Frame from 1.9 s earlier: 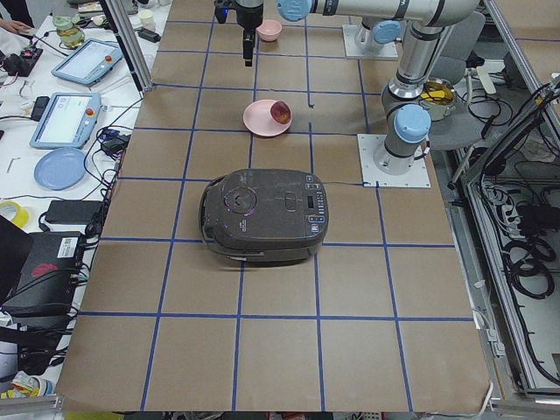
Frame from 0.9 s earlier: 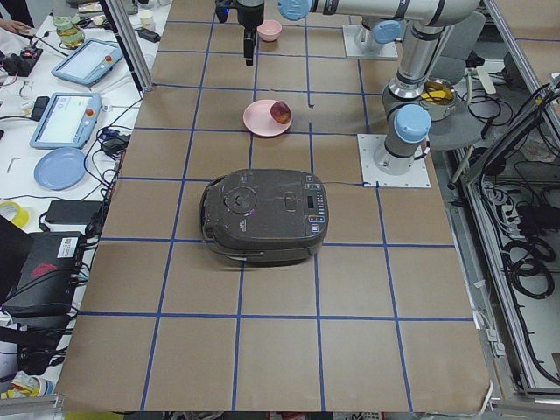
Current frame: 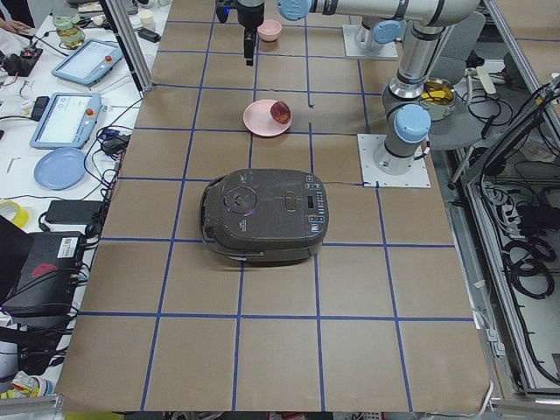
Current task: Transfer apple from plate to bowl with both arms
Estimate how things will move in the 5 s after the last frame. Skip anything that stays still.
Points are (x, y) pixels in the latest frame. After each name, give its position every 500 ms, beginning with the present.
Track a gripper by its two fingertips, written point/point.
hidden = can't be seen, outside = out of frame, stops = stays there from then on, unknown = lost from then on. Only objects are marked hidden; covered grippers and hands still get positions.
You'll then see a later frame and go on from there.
red apple: (280, 112) (280, 112) (280, 112) (280, 112) (280, 112) (280, 112) (280, 112) (276, 108) (271, 103) (259, 77) (255, 59)
robot's left gripper: (250, 68)/(252, 50) (250, 68)/(252, 51) (250, 69)/(252, 52) (251, 69)/(253, 51) (261, 81)/(263, 65) (268, 107)/(265, 92) (278, 119)/(271, 105) (280, 123)/(274, 109) (272, 119)/(270, 108) (248, 88)/(248, 75) (252, 67)/(252, 53)
robot's right gripper: outside outside outside outside outside outside outside outside (263, 4)/outside (270, 29)/(271, 19) (270, 32)/(270, 28)

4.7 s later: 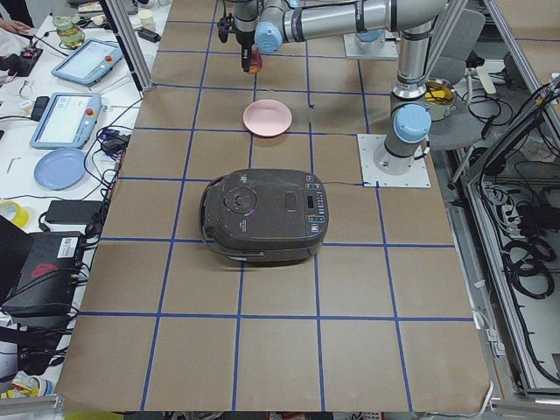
red apple: (253, 63) (256, 56) (259, 50) (262, 47) (263, 48) (264, 50) (266, 54) (269, 58) (270, 61) stops
pink bowl: hidden hidden hidden (266, 53) (268, 59) (271, 64) stops
robot's left gripper: (246, 76)/(247, 63) (253, 62)/(254, 48) (254, 59)/(255, 45) (256, 57)/(257, 43) (259, 59)/(259, 45) (259, 61)/(259, 47) (262, 63)/(261, 50) (266, 68)/(265, 56) (266, 70)/(265, 59) (265, 72)/(264, 59) (260, 67)/(261, 51)
robot's right gripper: (271, 33)/(272, 25) (269, 29)/(269, 28) (265, 34)/(265, 33) (267, 52)/(267, 51) (273, 61)/(273, 60) (263, 50)/(265, 43) (257, 11)/outside outside stops

